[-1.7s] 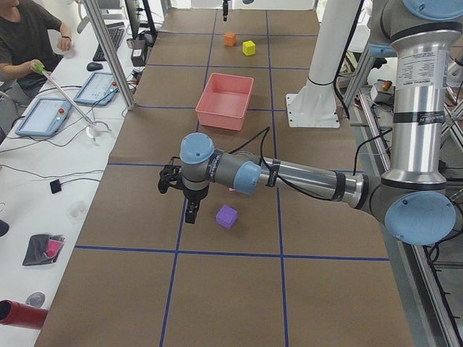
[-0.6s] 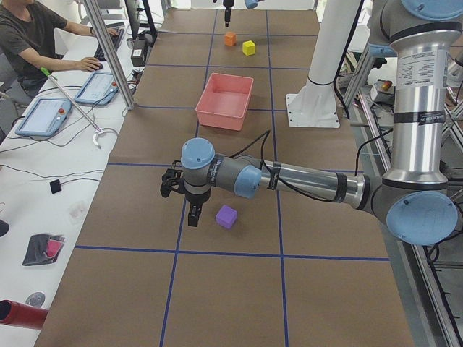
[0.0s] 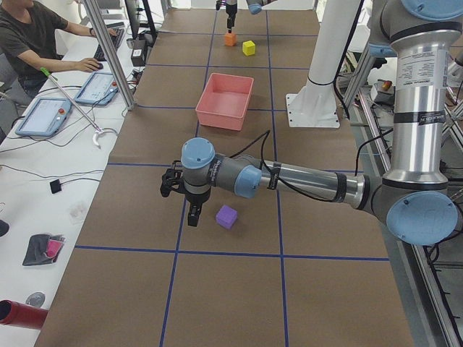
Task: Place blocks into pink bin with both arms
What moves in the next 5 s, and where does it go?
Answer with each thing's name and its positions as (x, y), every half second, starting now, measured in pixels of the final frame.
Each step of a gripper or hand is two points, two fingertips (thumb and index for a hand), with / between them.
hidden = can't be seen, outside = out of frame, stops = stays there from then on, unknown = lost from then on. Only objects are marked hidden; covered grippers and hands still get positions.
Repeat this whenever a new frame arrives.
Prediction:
orange block: (230, 39) (230, 39) (230, 39) (229, 39) (229, 41) (230, 55) (230, 69) (233, 79) (235, 87) (238, 94) (239, 98)
robot's left gripper: (194, 223)/(200, 200) (194, 224)/(200, 201) (194, 223)/(200, 201) (194, 223)/(200, 200) (199, 213)/(205, 192) (210, 214)/(218, 194) (214, 220)/(224, 202) (219, 221)/(228, 203) (223, 224)/(233, 207) (220, 223)/(230, 206) (221, 218)/(227, 207)
robot's right gripper: (231, 35)/(233, 29) (232, 40)/(235, 33) (232, 40)/(236, 34) (230, 42)/(233, 36) (226, 42)/(229, 39) (217, 48)/(222, 46) (223, 68)/(229, 65) (233, 82)/(238, 78) (237, 88)/(241, 84) (236, 88)/(243, 82) (228, 75)/(236, 70)

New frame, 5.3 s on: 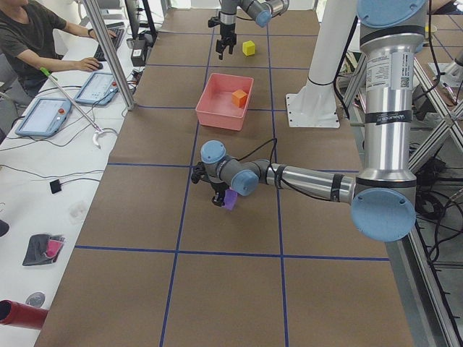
yellow block: (249, 48) (249, 48) (249, 48) (249, 48) (249, 48) (249, 48) (249, 48) (249, 48) (247, 48) (244, 49) (237, 56)
purple block: (229, 199) (219, 139) (222, 121) (227, 108) (232, 97) (232, 100) (232, 105) (232, 109) (232, 111) (232, 111) hidden
hand on the right: (110, 36)/(116, 35) (94, 46)/(99, 48) (93, 48)/(97, 49) (93, 48)/(98, 50) (93, 49)/(98, 50) (93, 49)/(98, 50) (76, 53)/(78, 54) (60, 56)/(57, 58) (52, 58)/(49, 61) (55, 59)/(53, 63) (55, 59)/(54, 64)
robot's left gripper: (222, 203)/(227, 191) (214, 147)/(216, 136) (226, 109)/(227, 99) (230, 97)/(230, 89) (230, 102)/(230, 94) (231, 105)/(231, 98) (231, 105)/(231, 98) (231, 105)/(231, 97) (230, 105)/(231, 93) (235, 135)/(239, 122) (239, 165)/(241, 151)
robot's right gripper: (222, 61)/(231, 56) (227, 45)/(233, 39) (237, 37)/(236, 28) (241, 37)/(238, 29) (246, 44)/(242, 37) (251, 46)/(246, 40) (252, 48)/(248, 41) (252, 51)/(247, 44) (251, 52)/(248, 47) (248, 52)/(246, 48) (234, 58)/(233, 54)

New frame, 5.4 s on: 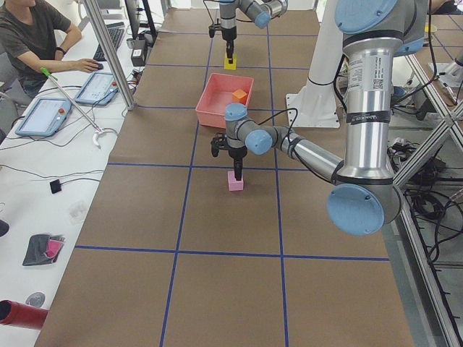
yellow block: (230, 62) (230, 72) (230, 80) (229, 84) (226, 89) (219, 95) stops
pink block: (235, 181) (235, 181) (235, 180) (234, 177) (232, 169) (229, 155) (225, 135) (221, 115) (217, 95) (216, 98) (215, 102)
robot's left gripper: (238, 180)/(239, 165) (236, 184)/(236, 169) (235, 185)/(234, 171) (234, 184)/(234, 174) (231, 176)/(231, 167) (229, 159)/(228, 149) (222, 117)/(221, 108) (216, 93)/(215, 84) (217, 97)/(216, 89) (216, 103)/(215, 95) (216, 105)/(215, 97)
robot's right gripper: (232, 65)/(232, 60) (232, 75)/(233, 70) (232, 85)/(233, 79) (230, 90)/(231, 84) (230, 91)/(232, 86) (228, 91)/(230, 83) (227, 80)/(230, 72) (224, 68)/(227, 60) (222, 61)/(225, 54) stops

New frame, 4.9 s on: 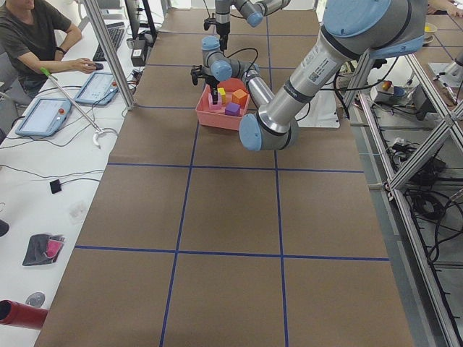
hand on the right: (55, 59)/(54, 64) (55, 59)/(54, 64) (55, 59)/(54, 64) (55, 59)/(54, 64) (55, 59)/(54, 64) (55, 59)/(54, 64) (54, 59)/(54, 64) (53, 58)/(52, 62) (44, 38)/(44, 38) (34, 18)/(36, 14) (30, 11)/(31, 5)
robot's left gripper: (215, 104)/(214, 97) (216, 104)/(215, 93) (211, 101)/(211, 88) (197, 130)/(203, 116) (171, 188)/(183, 168) (173, 243)/(185, 219) (181, 253)/(188, 226) (182, 250)/(188, 224) (183, 251)/(187, 224) (185, 250)/(188, 223) (189, 247)/(192, 220)
robot's right gripper: (223, 59)/(226, 52) (223, 58)/(225, 51) (219, 49)/(222, 42) (218, 30)/(219, 24) (222, 19)/(221, 13) (222, 15)/(222, 10) (222, 15)/(222, 9) (222, 15)/(222, 8) (223, 15)/(223, 8) (226, 15)/(226, 9) (226, 13)/(227, 7)

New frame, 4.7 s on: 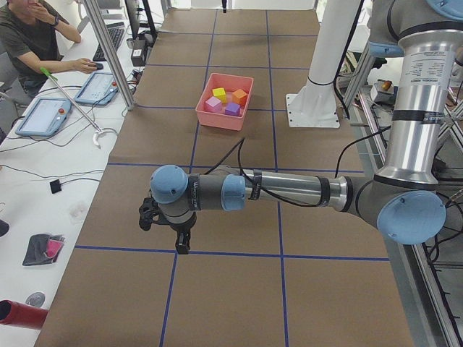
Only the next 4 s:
hand on the right: (30, 9)/(32, 3) (29, 13)/(31, 7) (37, 31)/(39, 29) (51, 59)/(52, 63) stops

